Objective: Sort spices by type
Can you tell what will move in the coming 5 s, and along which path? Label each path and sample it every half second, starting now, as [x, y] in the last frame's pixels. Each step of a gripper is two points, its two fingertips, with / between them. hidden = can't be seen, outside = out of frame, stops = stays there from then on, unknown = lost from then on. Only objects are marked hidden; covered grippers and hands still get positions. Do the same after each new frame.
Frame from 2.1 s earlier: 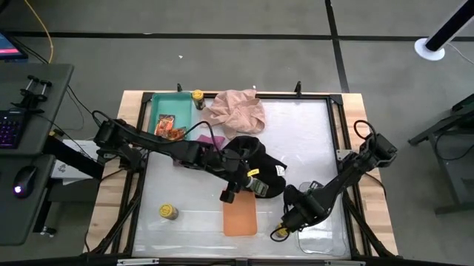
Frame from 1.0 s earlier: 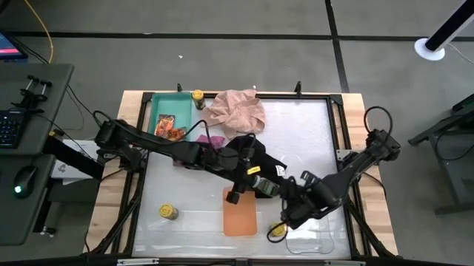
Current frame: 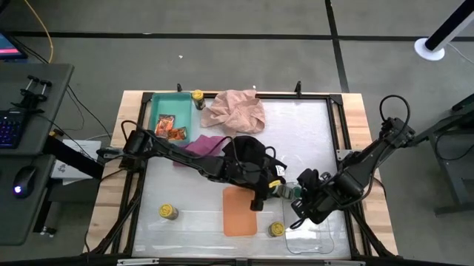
green-lidded spice jar: [283, 192] [283, 193] hidden hidden hidden hidden hidden hidden [285, 190] [295, 191] hidden
green-lidded spice jar: [295, 193] [294, 193] hidden hidden hidden hidden [295, 189] [296, 189] [301, 189] [311, 191] hidden
clear plastic tray: [307, 217] [306, 216] [302, 213] [300, 212] [299, 212] [299, 212] [299, 212] [300, 212] [304, 212] [311, 214] [311, 214]
robot's left gripper: [281, 185]/[280, 195] [280, 184]/[279, 193] [277, 182]/[277, 191] [276, 181]/[276, 192] [277, 181]/[276, 193] [275, 180]/[273, 195] [250, 161]/[248, 173] [211, 166]/[212, 166] stops
robot's right gripper: [300, 195]/[300, 195] [295, 192]/[295, 192] [290, 189]/[290, 189] [285, 190]/[285, 190] [285, 190]/[285, 190] [285, 190]/[285, 190] [282, 183]/[282, 183] [261, 184]/[261, 184] [273, 184]/[273, 184] [280, 178]/[280, 178] [298, 195]/[298, 195]

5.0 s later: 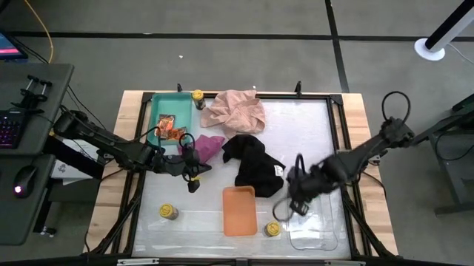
robot's right gripper: [298, 195]/[298, 195] [294, 202]/[294, 202] [298, 194]/[298, 194] [303, 202]/[303, 202] [328, 197]/[328, 197] [322, 187]/[322, 187] [316, 185]/[316, 185] [316, 198]/[316, 198] [293, 203]/[293, 203] [295, 197]/[295, 197] [296, 198]/[296, 198]

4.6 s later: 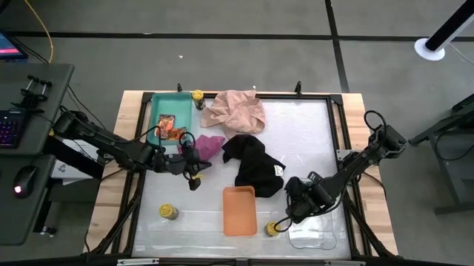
yellow-lidded spice jar: [169, 212] [169, 212] [169, 212] [169, 212] [169, 212] [169, 212] [169, 212] [194, 208] [224, 203] [243, 199] hidden
robot's left gripper: [211, 165]/[211, 165] [211, 165]/[211, 165] [179, 200]/[177, 204] [168, 201]/[160, 216] [171, 204]/[164, 219] [171, 205]/[161, 219] [172, 205]/[163, 219] [184, 198]/[178, 208] [232, 185]/[227, 195] [233, 193]/[231, 203] [225, 185]/[221, 198]
robot's right gripper: [297, 195]/[297, 195] [295, 198]/[295, 198] [281, 181]/[281, 181] [276, 170]/[276, 170] [276, 169]/[276, 169] [276, 169]/[276, 168] [276, 168]/[276, 168] [282, 170]/[282, 170] [291, 167]/[291, 167] [290, 163]/[290, 163] [283, 167]/[283, 166]

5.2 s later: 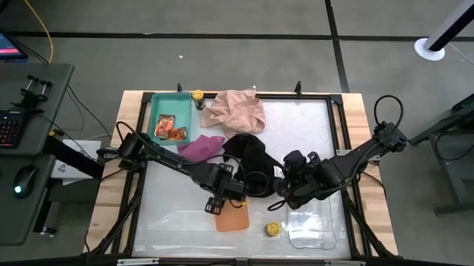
yellow-lidded spice jar: [272, 229] [272, 229] hidden hidden hidden hidden hidden [238, 191] stops
robot's left gripper: [225, 184]/[221, 199] [226, 174]/[223, 190] [213, 171]/[216, 190] [206, 181]/[211, 200] [205, 181]/[210, 199] [195, 170]/[200, 187] [183, 172]/[191, 186] [178, 182]/[187, 193] [181, 173]/[190, 185] [180, 133]/[190, 144] [190, 92]/[201, 96]
robot's right gripper: [283, 167]/[283, 167] [280, 177]/[286, 170] [273, 215]/[274, 198] [273, 235]/[272, 217] [272, 237]/[272, 219] [266, 216]/[265, 204] [244, 198]/[244, 186] [242, 194]/[242, 182] [242, 197]/[243, 180] [252, 192]/[254, 175] [251, 178]/[260, 165]

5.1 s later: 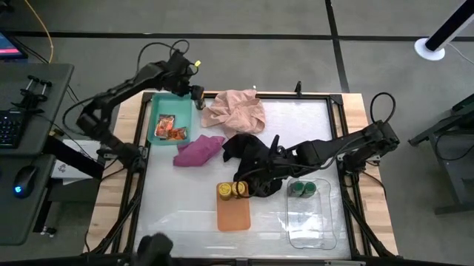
yellow-lidded spice jar: [199, 100] [199, 100] [199, 100] [199, 100] [198, 97] [198, 91] [206, 108] [221, 186] [236, 215] hidden hidden
robot's left gripper: [189, 93]/[200, 97] [196, 84]/[206, 88] [193, 89]/[203, 94] [192, 91]/[203, 96] [197, 95]/[207, 100] [197, 98]/[203, 102] [202, 95]/[208, 102] [218, 181]/[216, 193] [236, 205]/[235, 216] [235, 196]/[235, 206] [234, 191]/[233, 208]
robot's right gripper: [252, 178]/[261, 166] [257, 174]/[266, 160] [259, 173]/[268, 159] [258, 172]/[268, 159] [257, 170]/[268, 157] [257, 167]/[268, 155] [268, 162]/[281, 152] [287, 175]/[302, 165] [294, 190]/[306, 177] stops

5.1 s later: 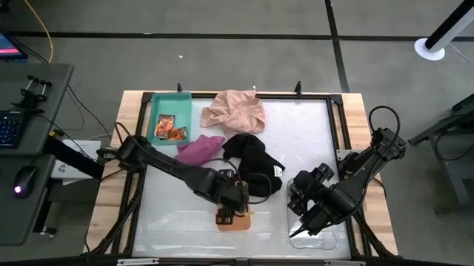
robot's left gripper: [234, 191]/[233, 208] [208, 151]/[212, 164] [192, 143]/[192, 143] [187, 146]/[187, 146] [187, 147]/[187, 147] [187, 147]/[187, 147] [187, 147]/[187, 147] [187, 147]/[187, 147] [187, 147]/[187, 147] [186, 146]/[186, 146] [186, 140]/[186, 140]
robot's right gripper: [291, 188]/[303, 174] [289, 184]/[301, 170] [289, 171]/[290, 170] [294, 167]/[294, 167] [292, 145]/[292, 145] [299, 142]/[299, 142] [297, 140]/[297, 140] [296, 141]/[296, 141] [298, 159]/[298, 159] stops

